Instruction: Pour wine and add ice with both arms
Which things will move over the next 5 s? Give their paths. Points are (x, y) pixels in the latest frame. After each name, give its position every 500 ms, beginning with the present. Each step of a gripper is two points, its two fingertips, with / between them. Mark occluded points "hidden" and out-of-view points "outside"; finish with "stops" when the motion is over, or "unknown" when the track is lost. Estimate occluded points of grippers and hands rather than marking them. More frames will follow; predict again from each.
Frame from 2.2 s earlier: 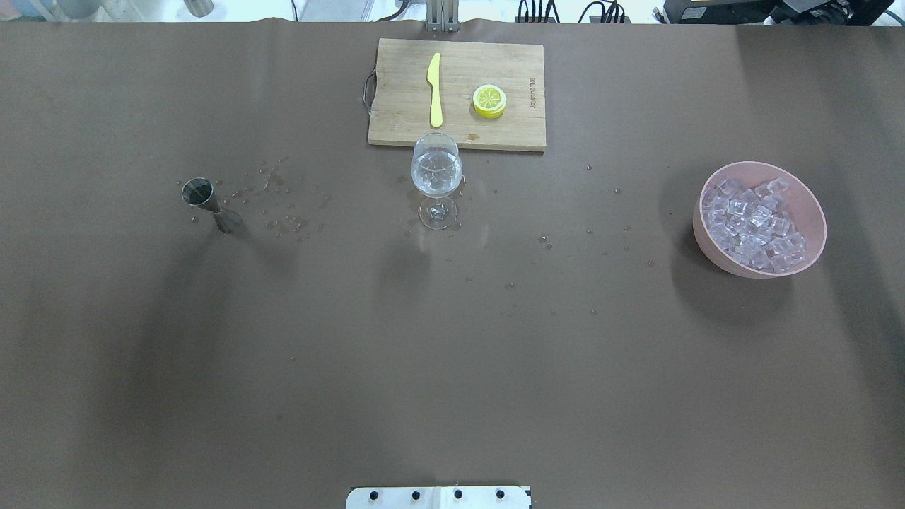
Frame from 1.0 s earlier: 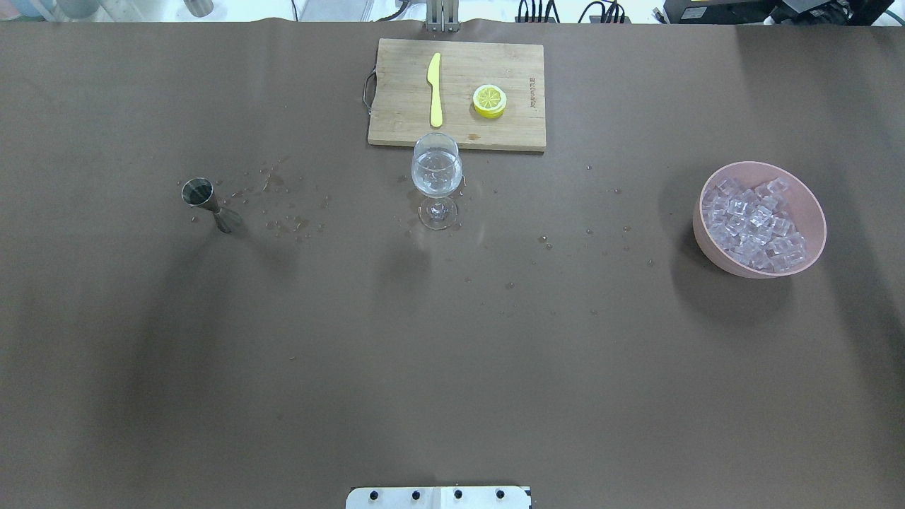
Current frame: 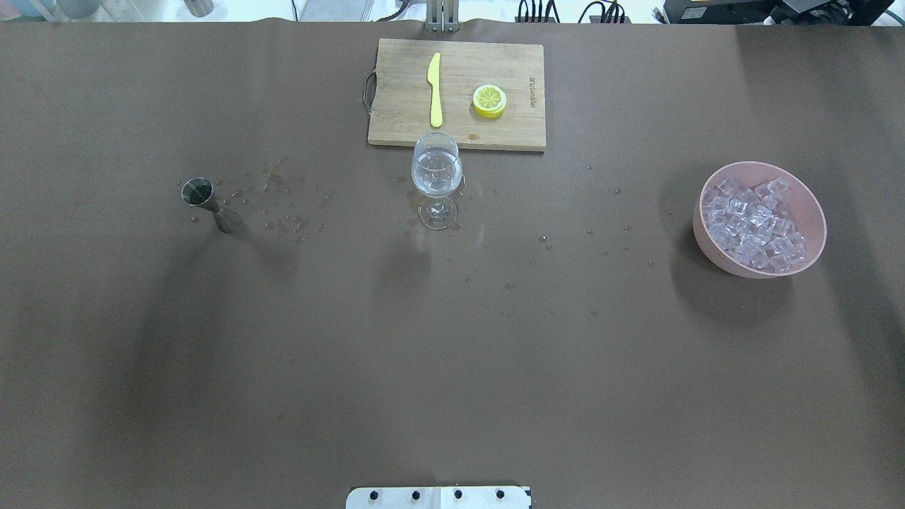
robot's left gripper: outside outside outside outside outside outside (47, 160)/(111, 146) (122, 227)/(190, 212) (160, 280)/(225, 263) (173, 289)/(233, 267) (192, 276)/(247, 255)

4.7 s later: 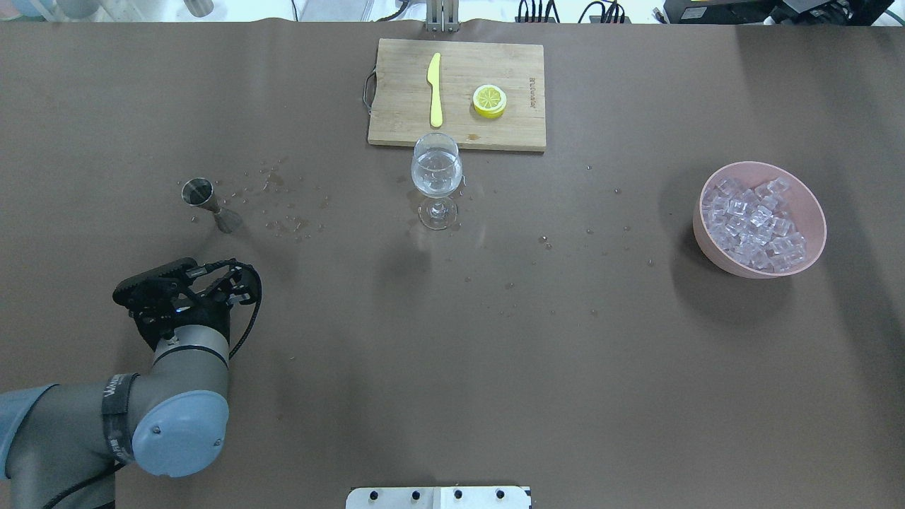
steel jigger: (211, 206) (211, 206) (211, 206) (211, 206) (211, 206) (211, 206) (211, 206) (211, 206) (209, 196) (207, 180) (206, 164)
robot's left gripper: (177, 285)/(235, 264) (193, 274)/(249, 253) (194, 262)/(248, 242) (191, 239)/(243, 219) (188, 228)/(239, 207) (187, 221)/(236, 200) (184, 215)/(232, 195) (184, 212)/(227, 194) (199, 202)/(217, 194) (204, 182)/(215, 177) (205, 150)/(218, 145)

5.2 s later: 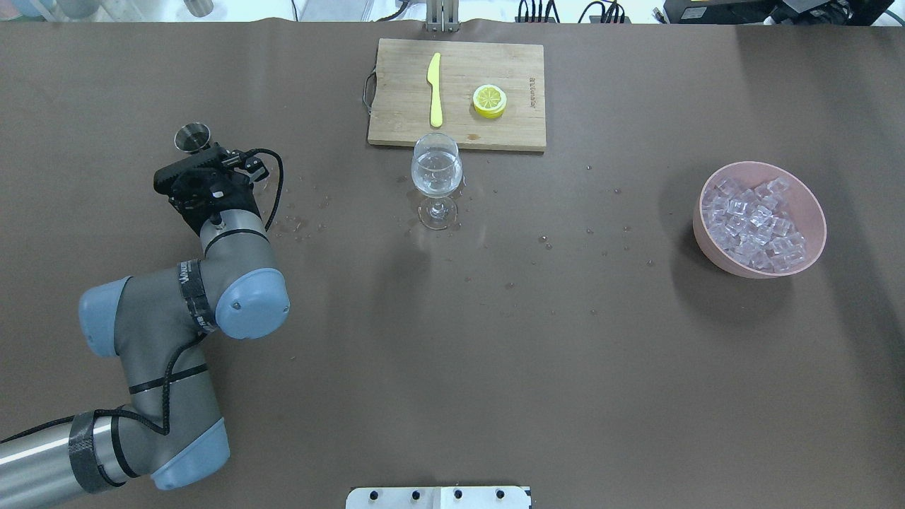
steel jigger: (206, 158) (230, 122) (266, 117) (303, 114) (337, 116) (364, 128) (384, 139) (393, 143) hidden hidden hidden
robot's left gripper: (211, 137)/(224, 132) (235, 117)/(249, 113) (256, 105)/(270, 102) (304, 102)/(319, 101) (352, 122)/(366, 124) (377, 132)/(391, 136) (390, 156)/(404, 161) (388, 153)/(401, 160) (382, 147)/(395, 156) (372, 146)/(383, 157) (368, 131)/(378, 143)

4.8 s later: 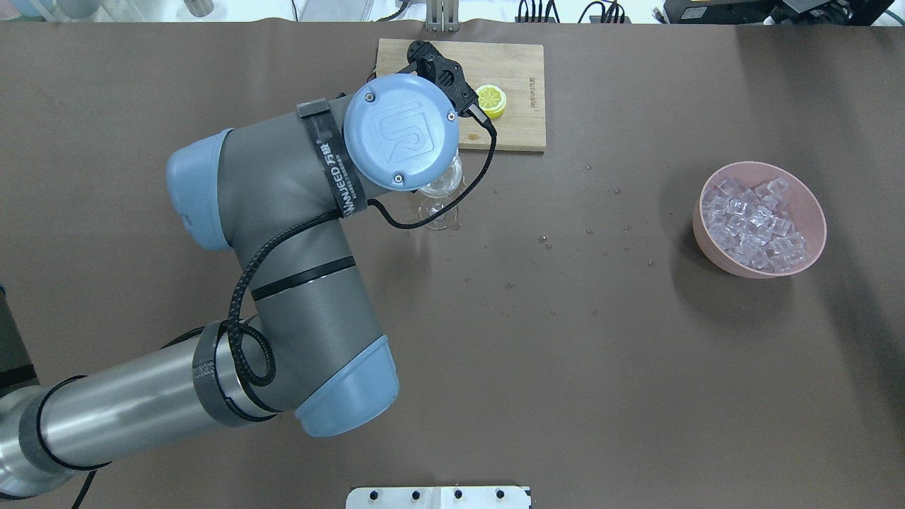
steel jigger: hidden hidden hidden hidden hidden hidden (288, 73) (226, 63) (201, 109) (181, 149) (177, 171)
robot's left gripper: (368, 136)/(379, 147) (365, 130)/(374, 143) (362, 121)/(370, 135) (365, 112)/(372, 126) (360, 108)/(367, 123) (351, 93)/(361, 107) (287, 61)/(302, 70) (213, 59)/(228, 62) (159, 100)/(173, 99) (202, 160)/(215, 158) (178, 171)/(191, 168)

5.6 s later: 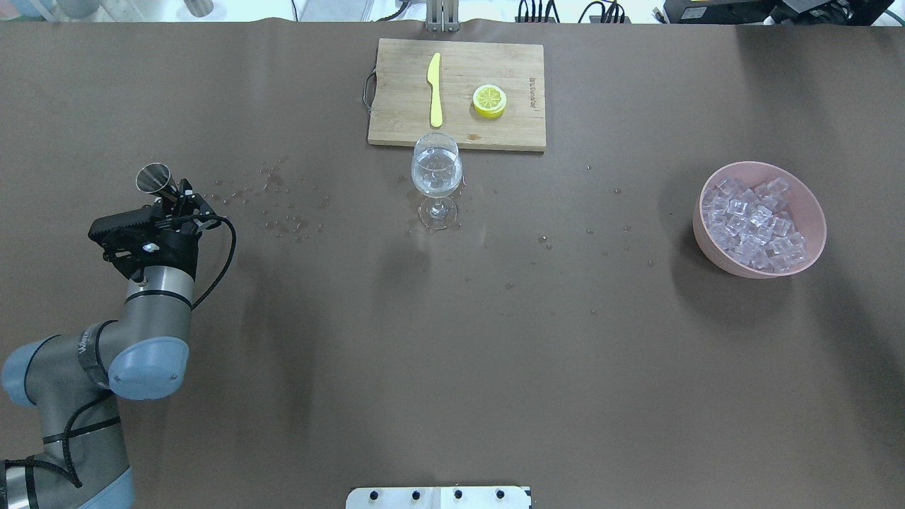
steel jigger: (171, 198) (181, 218) (193, 235) (195, 239) (197, 243) (200, 246) (205, 251) stops
robot's left gripper: (174, 188)/(187, 185) (180, 201)/(193, 198) (199, 222)/(212, 220) (198, 227)/(211, 225) (198, 228)/(211, 226) (199, 232)/(215, 230) (198, 235)/(218, 232) (183, 242)/(230, 235) (184, 256)/(238, 249) (179, 286)/(234, 282) (188, 320)/(244, 319)

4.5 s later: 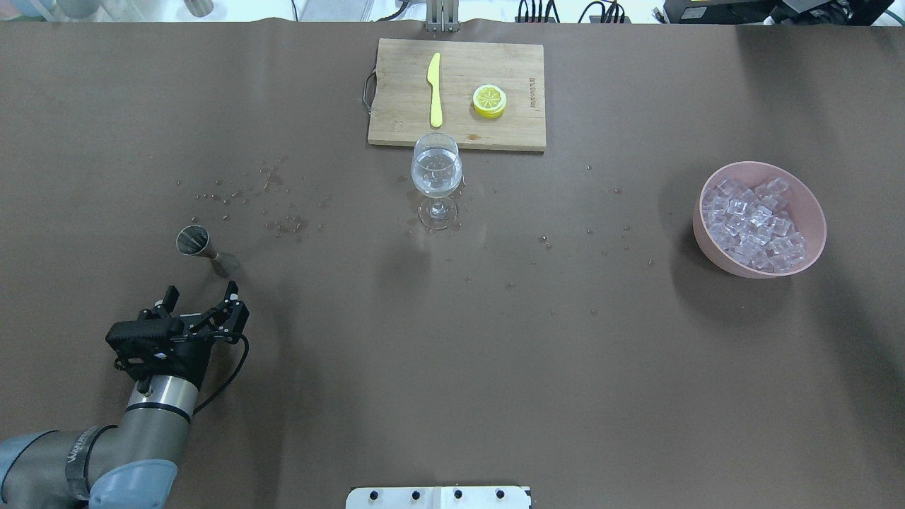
robot's left gripper: (179, 287)/(234, 283) (189, 321)/(244, 321) (192, 333)/(249, 333) (190, 302)/(252, 305) (171, 201)/(238, 201) (134, 105)/(207, 107) (71, 48)/(145, 58) (5, 28)/(76, 47) outside/(69, 43) stops
robot's right gripper: outside outside outside outside (899, 162)/outside (861, 175)/outside (810, 187)/(863, 181) (760, 200)/(812, 184) (744, 221)/(791, 198) (738, 223)/(778, 196) (741, 221)/(777, 198)

